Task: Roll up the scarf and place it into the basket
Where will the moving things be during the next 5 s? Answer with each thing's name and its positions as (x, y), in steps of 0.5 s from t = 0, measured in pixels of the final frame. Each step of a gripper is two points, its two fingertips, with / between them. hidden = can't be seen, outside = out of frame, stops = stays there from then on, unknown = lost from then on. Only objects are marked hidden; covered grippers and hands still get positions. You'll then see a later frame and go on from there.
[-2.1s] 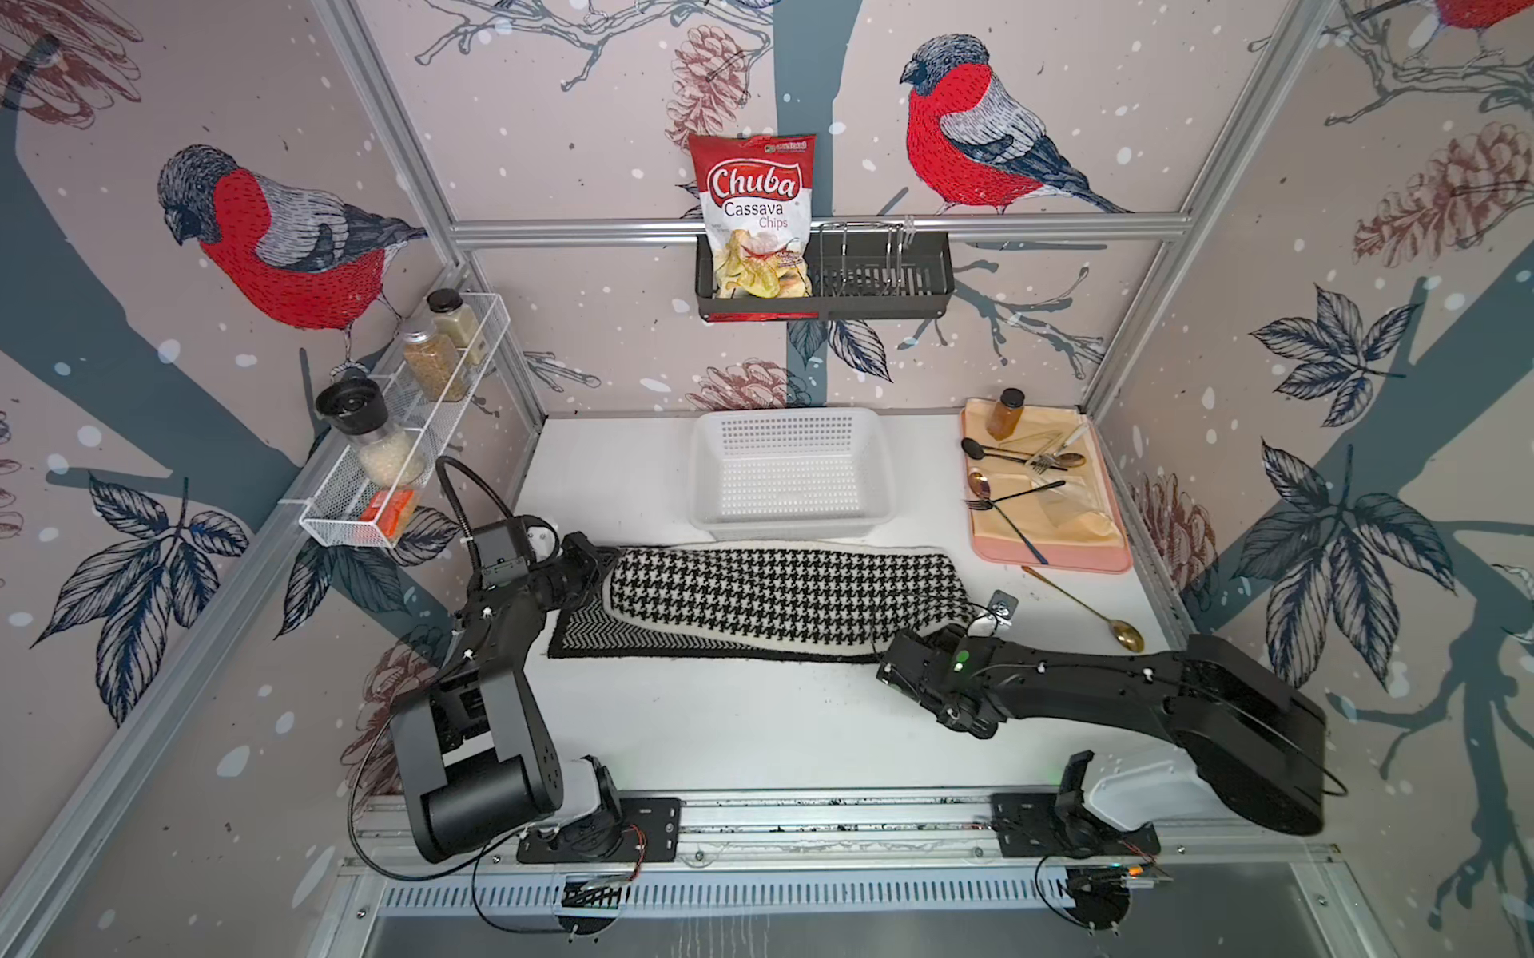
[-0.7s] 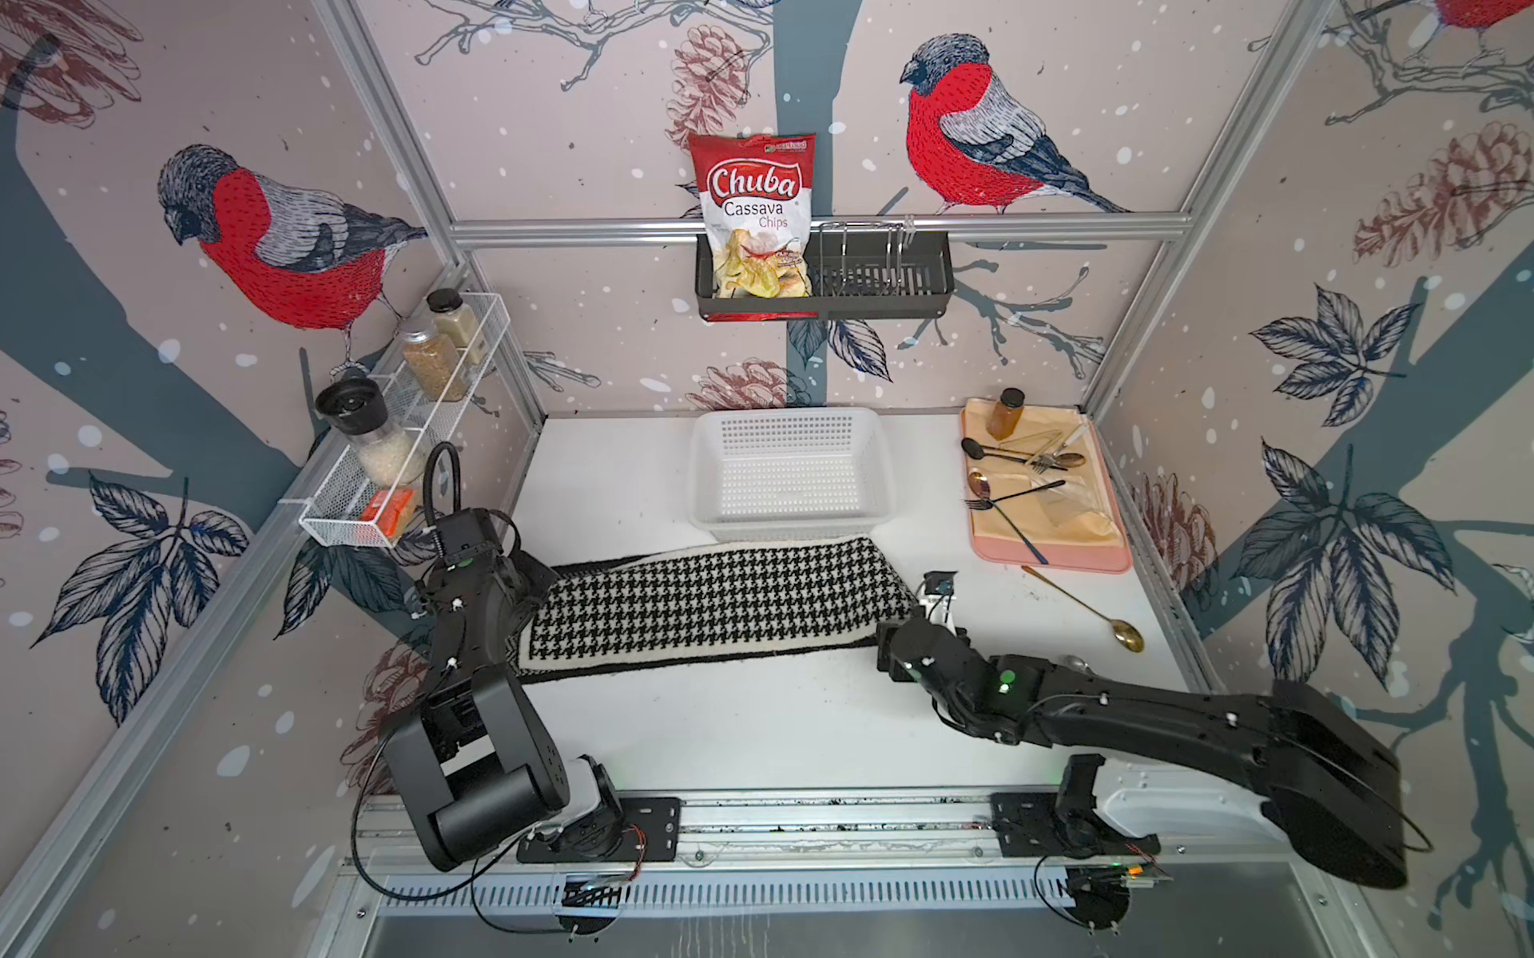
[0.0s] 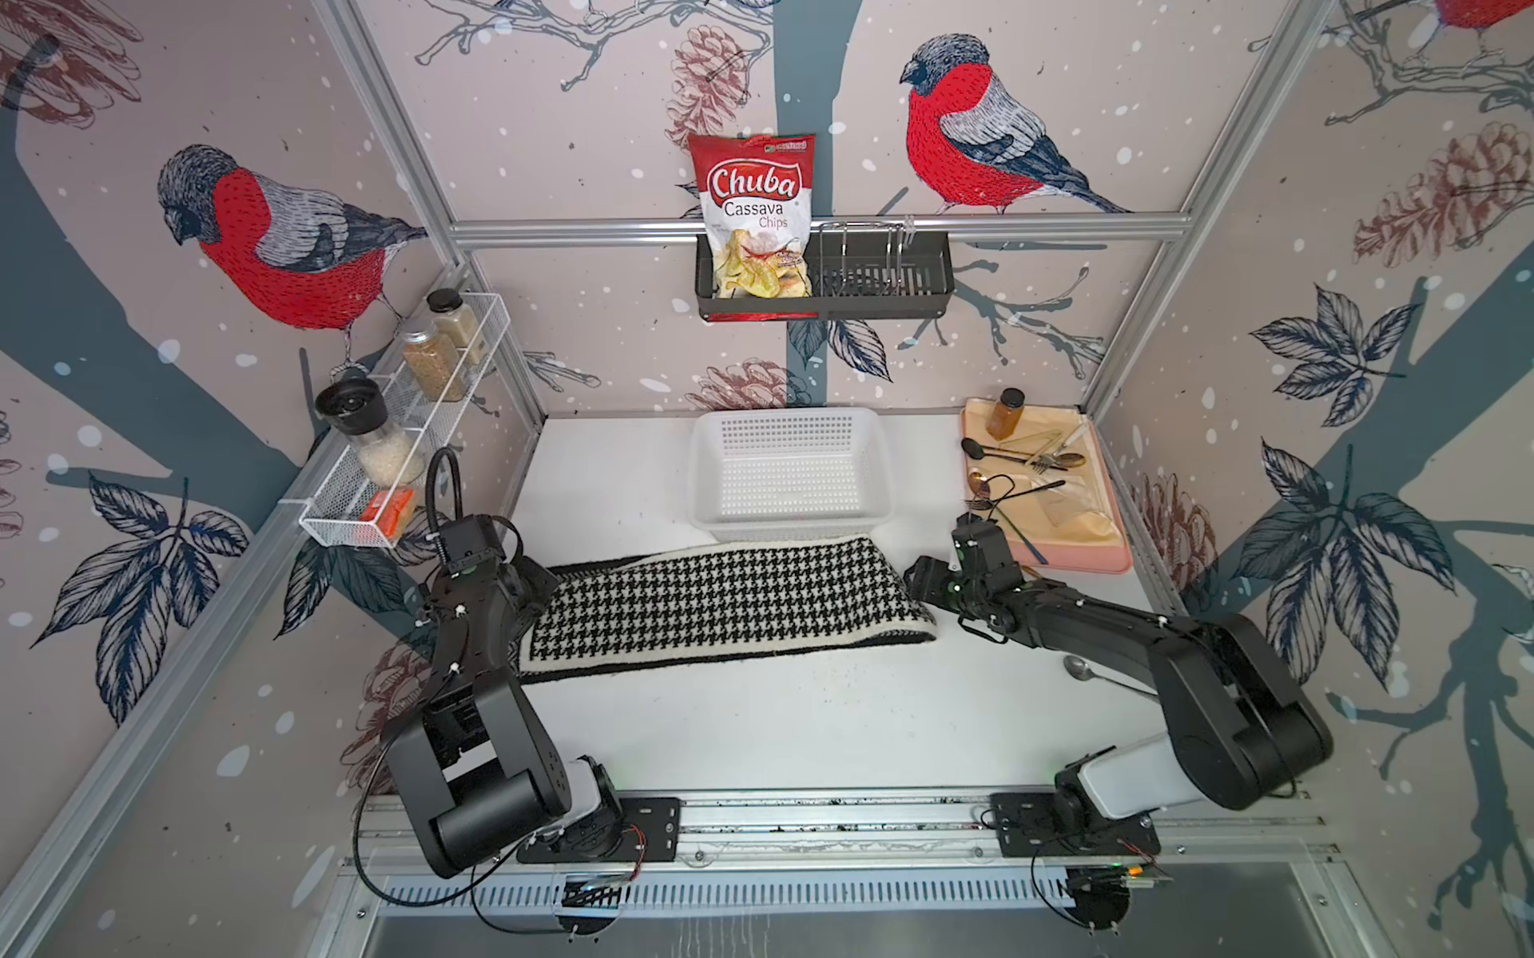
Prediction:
black and white patterned scarf: (721, 606) (714, 606) (765, 611) (764, 610) (762, 606) (765, 604) (780, 596) (788, 596) (786, 603) (783, 601) (737, 605)
left gripper: (559, 577)/(547, 596) (561, 580)/(549, 599) (563, 584)/(549, 604) (570, 567)/(558, 585) (576, 542)/(569, 559) (577, 544)/(570, 560) (594, 536)/(594, 554) (635, 518)/(648, 540) (636, 492)/(654, 514) (622, 474)/(639, 500) (577, 466)/(595, 492)
right gripper: (908, 589)/(911, 568) (858, 592)/(860, 568) (952, 594)/(952, 572) (956, 586)/(960, 567) (952, 566)/(957, 548) (952, 566)/(957, 547) (983, 572)/(990, 554) (967, 602)/(974, 580) (972, 601)/(975, 580) (899, 575)/(897, 553) (698, 573)/(693, 551)

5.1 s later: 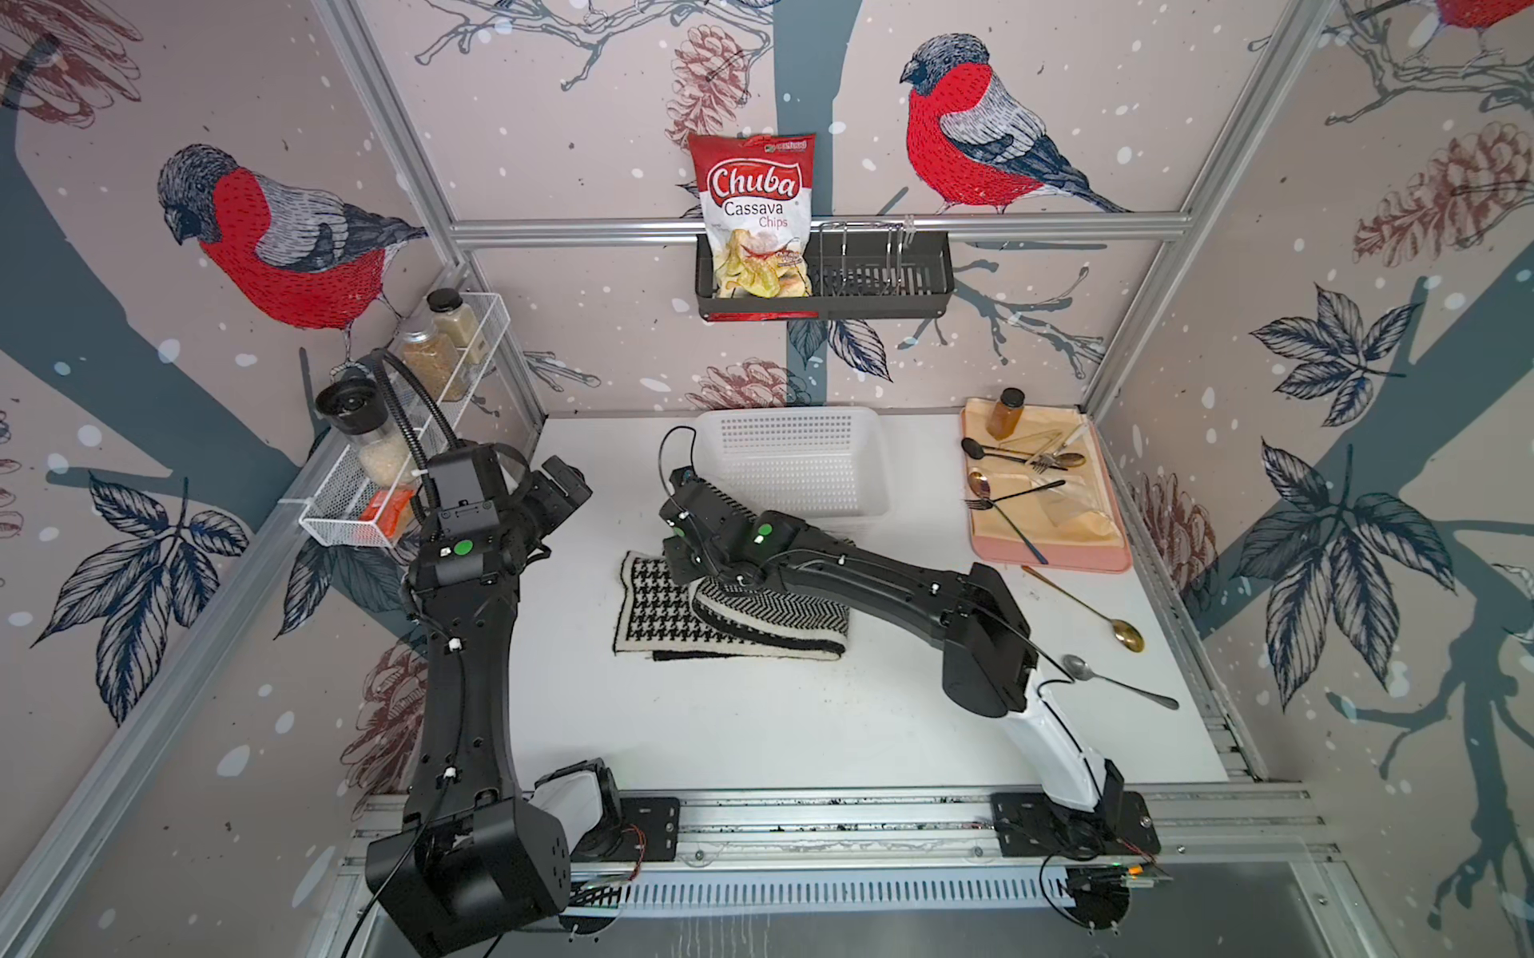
black and white patterned scarf: (731, 606) (717, 594) (717, 594) (733, 604) (754, 617) (774, 630) (784, 632) (769, 627) (749, 632) stops
left gripper: (570, 465)/(590, 491) (573, 472)/(592, 498) (609, 508)/(614, 528) (664, 526)/(666, 544) (724, 540)/(726, 557) (784, 553)/(786, 570) (851, 553)/(851, 570) (822, 522)/(822, 536) (833, 550)/(833, 565) (835, 580)/(832, 595) (814, 588)/(807, 604)
right gripper: (671, 572)/(666, 551) (690, 623)/(681, 604) (752, 647)/(743, 625) (795, 651)/(789, 631) (832, 651)/(830, 633) (870, 651)/(872, 635) (892, 671)/(896, 656) (836, 668)/(839, 649) (768, 674)/(771, 655) (794, 684)/(796, 664) (839, 686)/(839, 666)

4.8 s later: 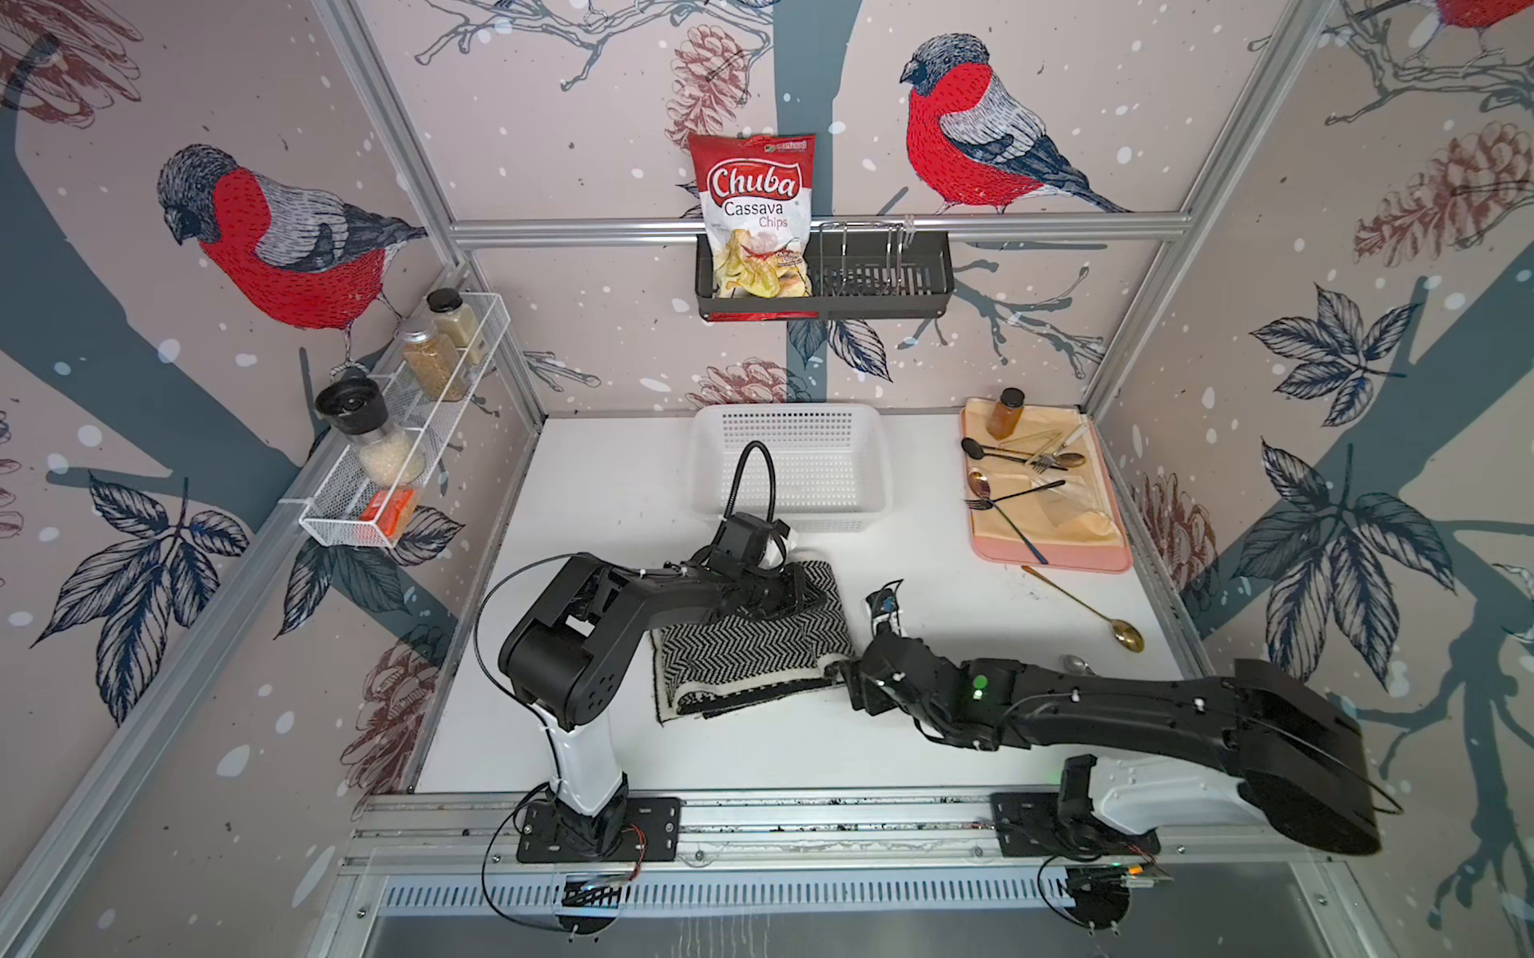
black and white patterned scarf: (750, 637) (744, 633) (738, 630) (781, 613) (785, 606) (784, 610) (793, 613) (805, 611) (805, 611) (801, 611) (833, 597)
right gripper: (846, 690)/(846, 668) (828, 681)/(828, 663) (810, 673)/(810, 659) (826, 624)/(823, 605) (762, 621)/(761, 602) (750, 627)/(750, 608) (827, 618)/(822, 596) (892, 635)/(892, 608) (901, 620)/(901, 601) (882, 618)/(882, 604) (908, 600)/(908, 578)

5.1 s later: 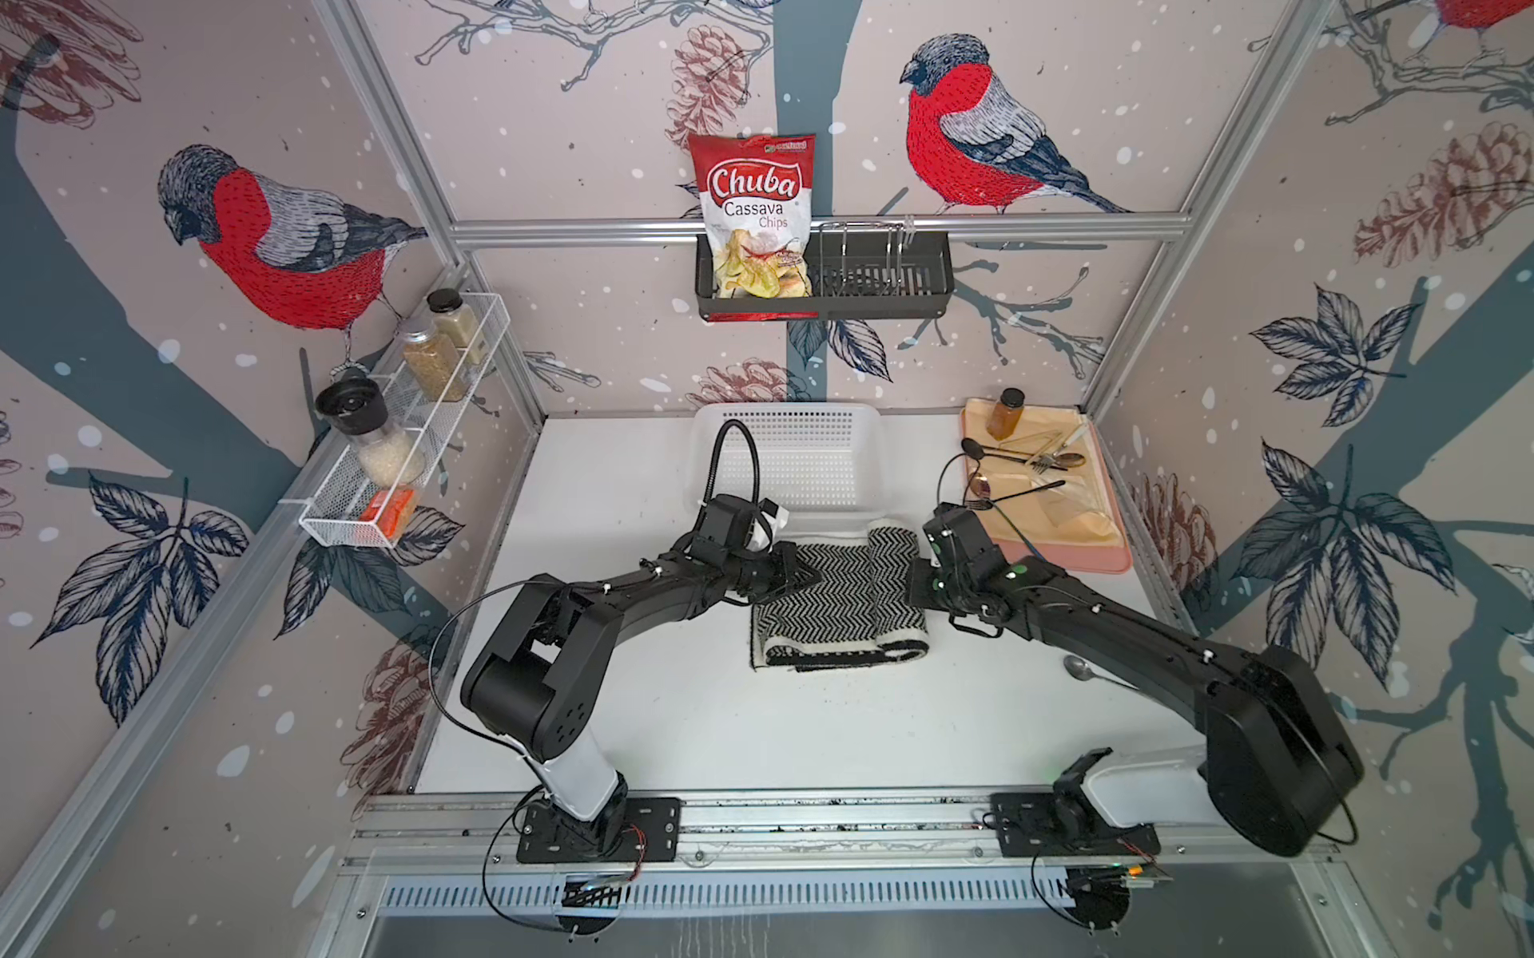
black and white patterned scarf: (839, 594) (793, 606) (784, 608) (784, 606) (781, 605) (793, 601) (817, 594) (795, 599) stops
left gripper: (820, 570)/(813, 584) (815, 565)/(808, 582) (805, 594)/(796, 608) (807, 594)/(798, 608) (803, 592)/(793, 608) (802, 595)/(792, 610) (798, 599)/(789, 613) (773, 583)/(765, 601) (762, 580)/(755, 599) (764, 586)/(757, 605) (769, 573)/(762, 593)
right gripper: (913, 596)/(913, 572) (836, 599)/(834, 577) (839, 599)/(836, 577) (845, 607)/(846, 589) (833, 611)/(835, 599) (846, 607)/(848, 593) (865, 599)/(865, 577) (816, 602)/(814, 581) (787, 608)/(785, 588) (804, 604)/(805, 586) (805, 600)/(806, 582)

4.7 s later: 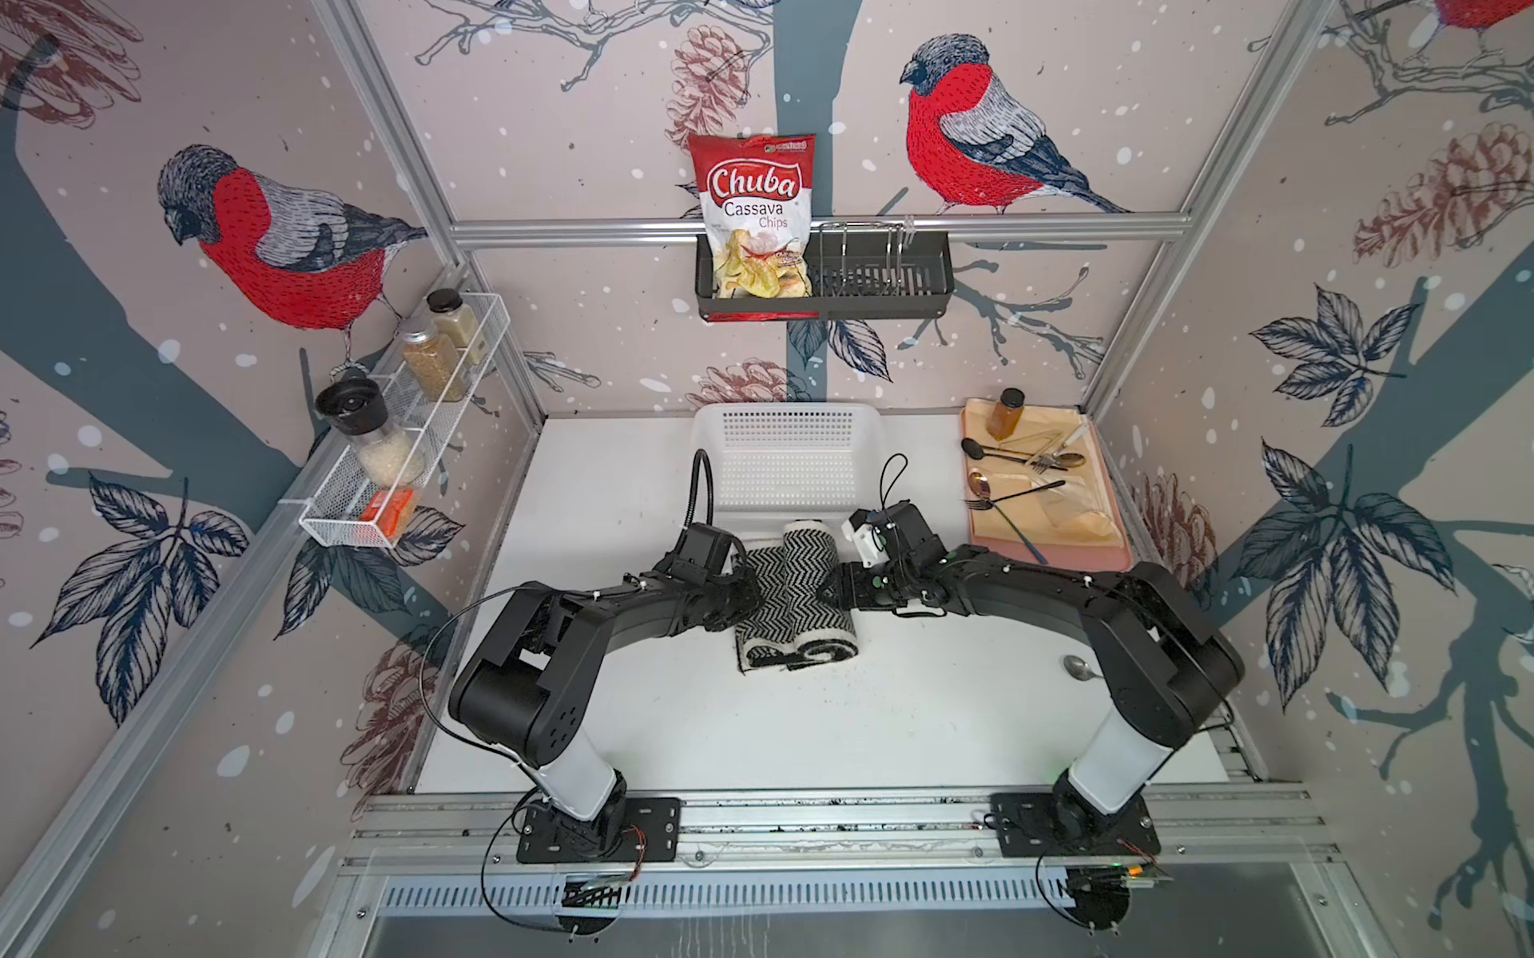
black and white patterned scarf: (796, 596) (784, 599) (777, 601) (772, 601) (802, 593) (789, 596) (793, 598) (783, 597) (756, 596) (738, 590) (735, 575)
left gripper: (765, 589)/(757, 608) (772, 563)/(765, 582) (777, 582)/(767, 601) (769, 589)/(760, 606) (767, 570)/(759, 587) (748, 566)/(742, 583) (714, 577)/(712, 597) (700, 602)/(700, 623) (711, 606)/(708, 627) (719, 606)/(714, 627) (709, 579)/(705, 598)
right gripper: (820, 599)/(822, 582) (796, 601)/(796, 582) (827, 596)/(829, 580) (810, 611)/(815, 596) (834, 592)/(828, 571) (790, 595)/(779, 574) (790, 599)/(785, 576) (795, 596)/(792, 577) (748, 605)/(746, 589) (725, 608)/(724, 590) (733, 589)/(731, 571)

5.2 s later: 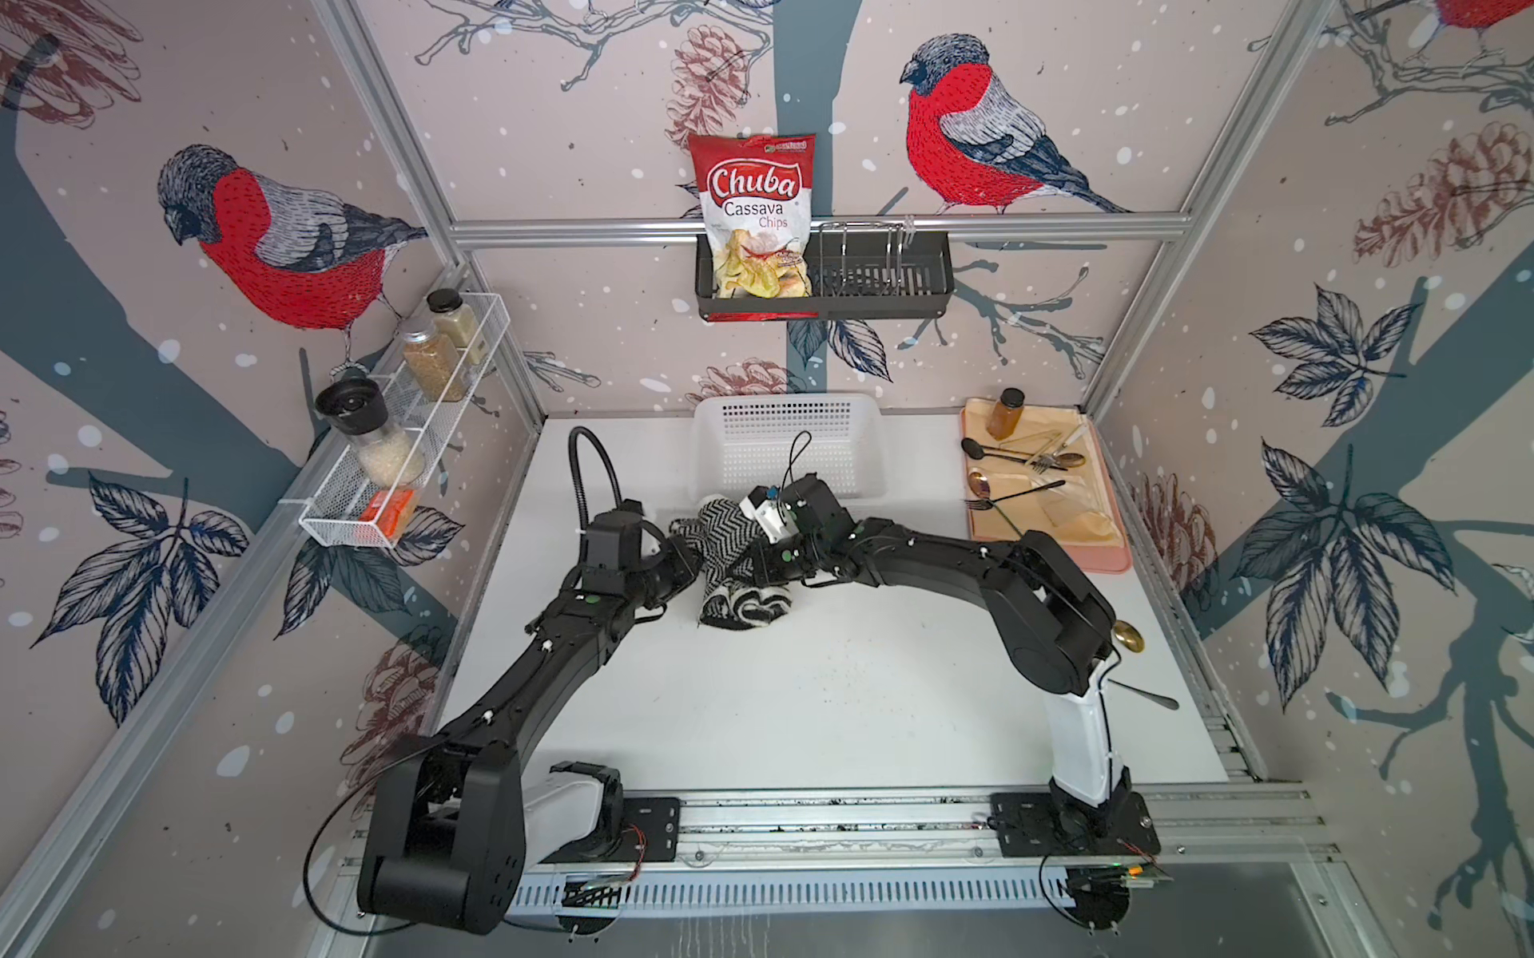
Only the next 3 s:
black and white patterned scarf: (733, 563) (775, 466) (809, 435) (820, 442) stops
left gripper: (698, 556)/(695, 572) (680, 550)/(688, 572) (674, 545)/(686, 569) (672, 532)/(686, 555) (663, 530)/(678, 559) (651, 535)/(667, 575) (642, 539)/(659, 587)
right gripper: (738, 572)/(736, 556) (780, 483)/(775, 466) (806, 453)/(803, 434) (833, 446)/(832, 427) (887, 484)/(892, 460) (952, 544)/(963, 514) (1000, 589)/(1016, 553)

